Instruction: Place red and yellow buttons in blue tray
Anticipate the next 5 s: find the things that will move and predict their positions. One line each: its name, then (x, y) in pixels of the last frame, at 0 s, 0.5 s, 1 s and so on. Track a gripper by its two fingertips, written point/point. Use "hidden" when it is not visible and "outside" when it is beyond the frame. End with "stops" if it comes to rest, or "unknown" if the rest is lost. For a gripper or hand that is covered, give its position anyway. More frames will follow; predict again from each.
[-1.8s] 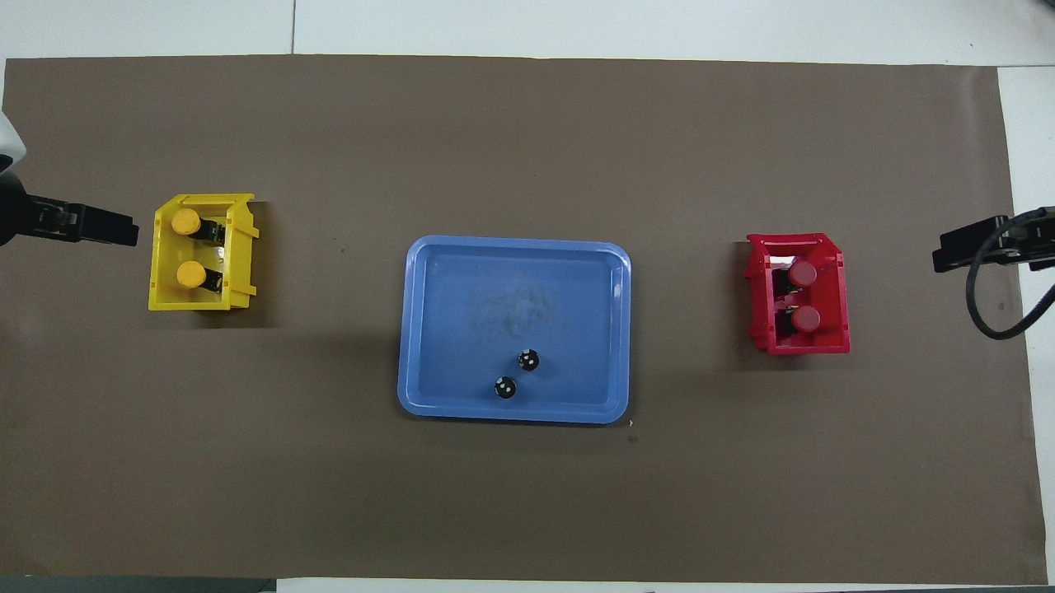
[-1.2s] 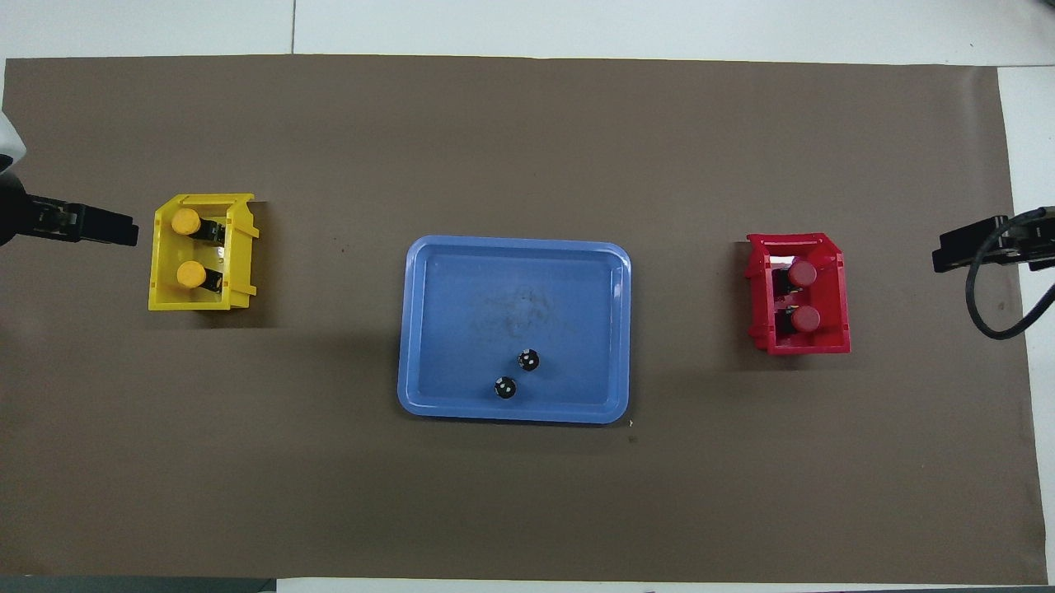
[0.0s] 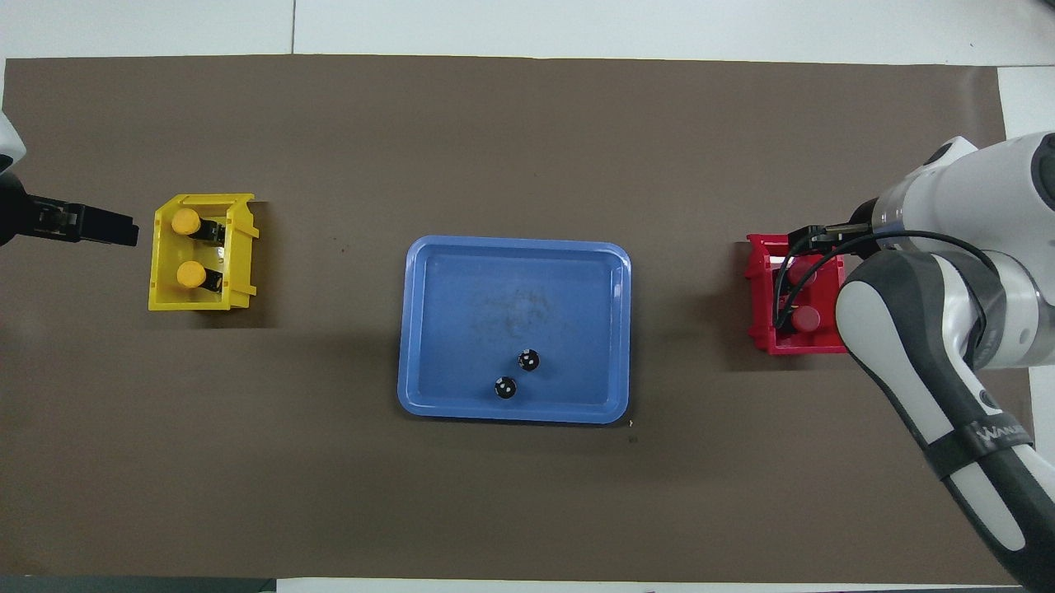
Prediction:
red push button: (798, 275) (798, 275) (798, 275) (765, 258) (731, 240) hidden hidden hidden (536, 300) stops
yellow push button: (196, 226) (196, 226) (196, 226) (196, 226) (196, 226) (196, 226) (196, 226) (196, 226) (196, 226) (224, 231) hidden
robot's left gripper: (126, 232)/(40, 223) (126, 232)/(40, 223) (132, 228)/(46, 218) (137, 230)/(54, 220) (195, 200)/(136, 193) (203, 204)/(153, 199) (206, 215)/(157, 212) (214, 227)/(165, 224) (199, 216)/(172, 217) (216, 217)/(185, 216) (467, 275)/(439, 277)
robot's right gripper: (850, 245)/(794, 247) (826, 262)/(783, 264) (814, 267)/(781, 269) (814, 270)/(787, 271) (791, 223)/(759, 225) (591, 267)/(561, 267) (546, 292)/(519, 292) (557, 292)/(513, 290) (747, 228)/(682, 227) (867, 288)/(813, 294) (839, 300)/(795, 305)

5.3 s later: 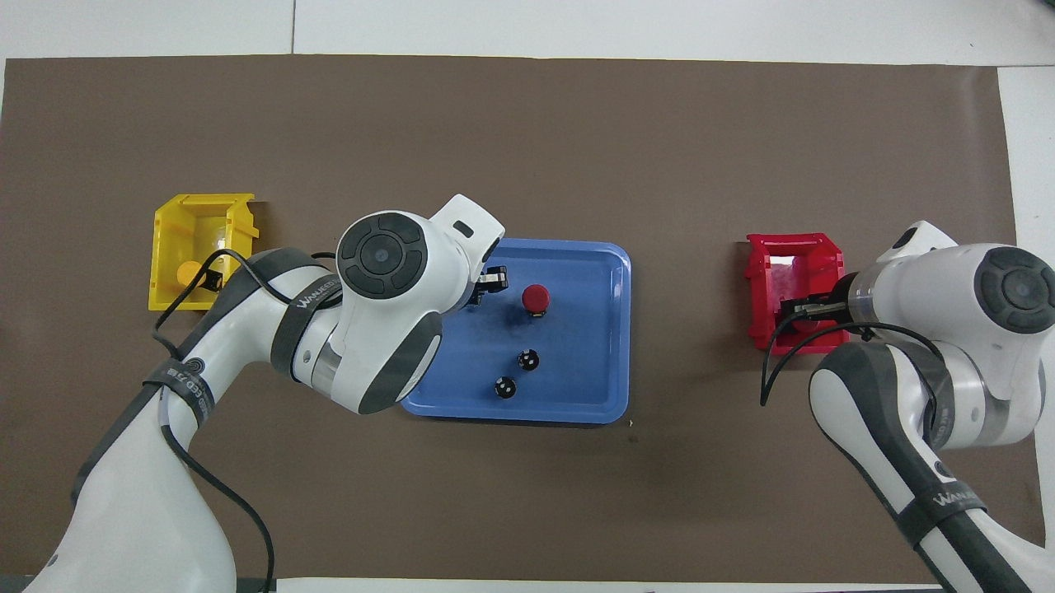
red push button: (799, 320) (800, 319) (811, 312) hidden hidden hidden hidden (584, 289) stops
yellow push button: (198, 277) (198, 277) hidden (198, 277) (198, 277) (198, 277) (198, 277) (198, 277) (198, 277) (198, 277) (230, 244)
robot's left gripper: (479, 286)/(453, 290) (498, 290)/(465, 297) (496, 277)/(443, 287) (333, 243)/(257, 243) (126, 263)/(41, 246) (89, 259)/(9, 245) (171, 251)/(120, 244) (206, 263)/(160, 261) (212, 266)/(166, 266) (206, 271)/(169, 272) (187, 231)/(156, 233)
robot's right gripper: (826, 304)/(786, 309) (820, 316)/(781, 320) (816, 315)/(792, 317) (777, 248)/(750, 250) (616, 279)/(591, 278) (599, 299)/(574, 298) (679, 269)/(616, 263) (881, 225)/(797, 210) outside/(968, 247) outside/(1002, 253) outside/(996, 253)

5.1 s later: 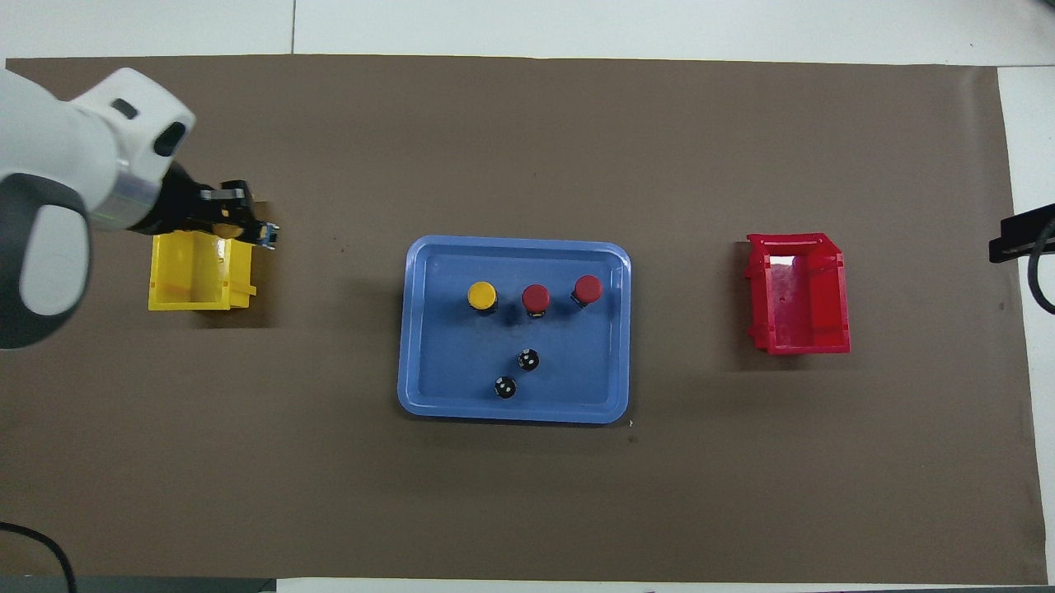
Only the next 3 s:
yellow push button: (242, 231) (414, 292) (429, 293) stops
robot's left gripper: (242, 219)/(210, 224) (430, 286)/(402, 291) (432, 282)/(406, 287) (440, 284)/(378, 295) (269, 277)/(191, 280) (142, 280)/(57, 274) (107, 257)/(18, 245)

